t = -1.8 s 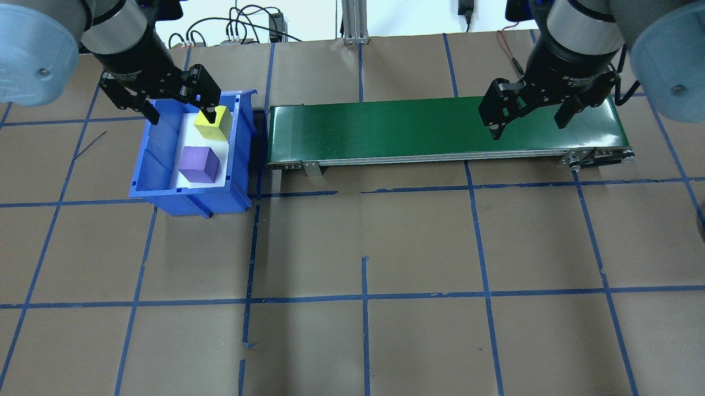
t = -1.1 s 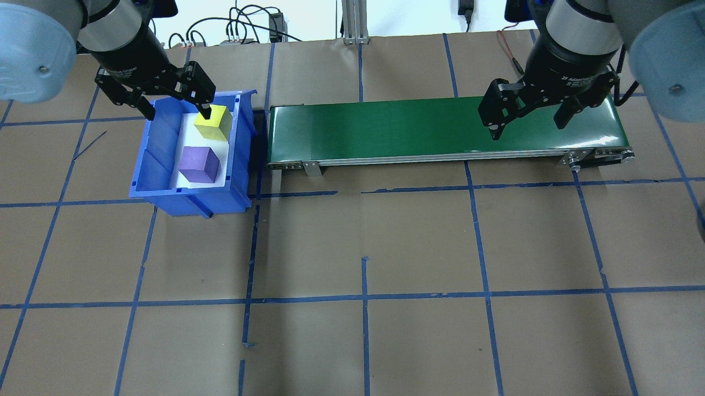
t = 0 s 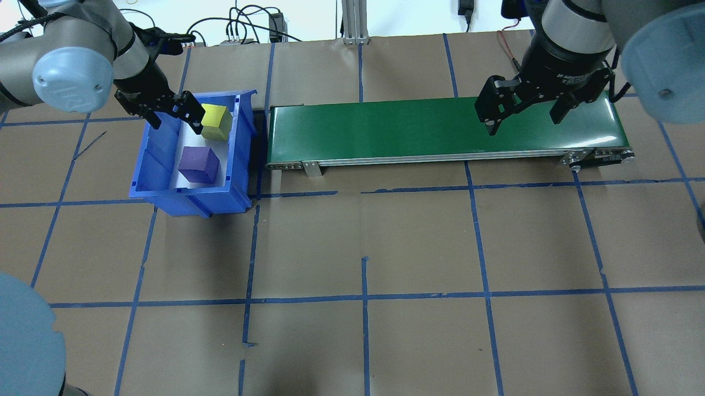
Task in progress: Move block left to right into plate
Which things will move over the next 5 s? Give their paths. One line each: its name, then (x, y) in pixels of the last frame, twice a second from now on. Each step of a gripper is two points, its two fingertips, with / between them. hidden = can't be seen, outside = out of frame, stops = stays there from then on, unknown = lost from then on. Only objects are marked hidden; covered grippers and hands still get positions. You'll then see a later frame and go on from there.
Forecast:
purple block: (198, 164) (198, 164) (198, 158) (191, 132) (208, 95) (267, 109) (296, 122) (311, 128) (326, 128) (341, 127) (356, 126)
robot's left gripper: (160, 126)/(199, 132) (175, 156)/(211, 161) (195, 172)/(208, 174) (185, 140)/(195, 141) (199, 98)/(210, 99) (264, 114)/(275, 113) (277, 127)/(317, 122) (261, 95)/(303, 92) (196, 73)/(238, 76) (176, 91)/(215, 95) (188, 117)/(224, 120)

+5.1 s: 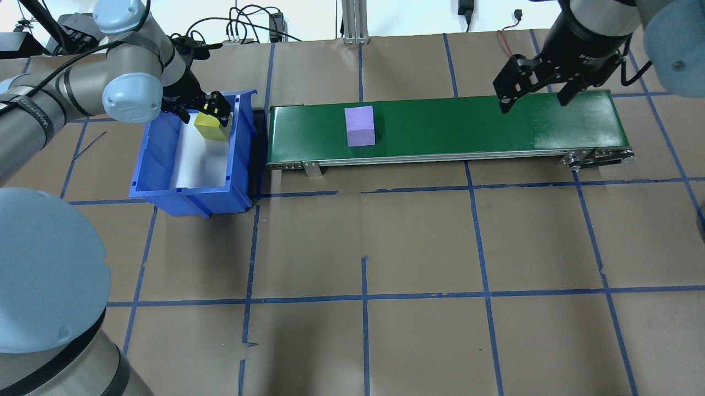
purple block: (360, 125) (375, 125) (391, 124) (406, 124) (422, 123) (438, 122) (452, 121) (468, 120) (484, 120) (499, 119) (514, 118)
yellow block: (214, 122) (212, 117) (208, 92) (230, 63) (280, 89) (304, 111) (313, 118) (328, 117) (343, 117) (358, 116) (372, 115)
robot's left gripper: (191, 120)/(225, 124) (203, 126)/(220, 128) (190, 93)/(209, 95) (211, 60)/(233, 62) (258, 93)/(296, 92) (271, 105)/(310, 103) (235, 83)/(280, 84) (169, 103)/(222, 101) (162, 125)/(216, 123) stops
robot's right gripper: (504, 110)/(558, 104) (518, 116)/(565, 115) (542, 110)/(587, 110) (549, 88)/(592, 89) (554, 88)/(596, 91) (552, 96)/(593, 99) (551, 97)/(592, 99) (543, 92)/(582, 96) (528, 86)/(564, 92) (521, 90)/(557, 97) (517, 94)/(552, 101)

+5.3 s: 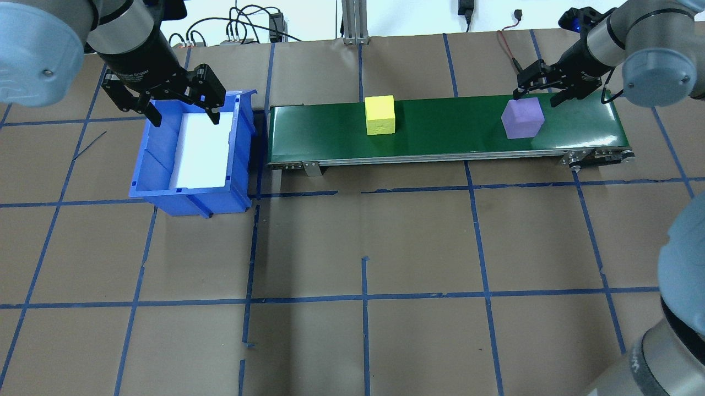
purple block: (522, 118) (537, 118) (570, 113) hidden hidden hidden hidden hidden hidden hidden hidden
yellow block: (380, 114) (394, 114) (409, 113) (423, 113) (436, 112) (451, 112) (466, 111) (480, 110) (495, 110) (509, 109) (525, 108)
robot's right gripper: (515, 97)/(550, 104) (523, 112)/(536, 114) (549, 108)/(560, 109) (662, 110)/(676, 107) outside outside outside (675, 142)/outside (565, 105)/(602, 111) (521, 96)/(557, 102) (510, 102)/(543, 106)

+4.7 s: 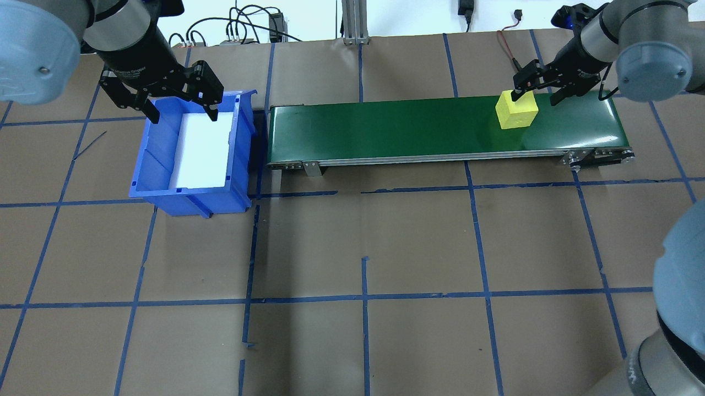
yellow block: (517, 109) (534, 108) (563, 106) (649, 127) hidden hidden hidden hidden hidden hidden hidden
robot's left gripper: (159, 119)/(214, 117) (159, 119)/(214, 118) (155, 117)/(210, 114) (144, 115)/(199, 111) (147, 120)/(202, 116) (149, 121)/(204, 117) (154, 121)/(209, 118) (154, 121)/(208, 118) (154, 121)/(209, 118) (155, 122)/(209, 118) (164, 122)/(219, 121)
robot's right gripper: (513, 98)/(549, 103) (517, 110)/(533, 111) (545, 111)/(559, 110) (640, 134)/(656, 130) outside outside outside outside outside (691, 158)/outside (558, 127)/(619, 127)

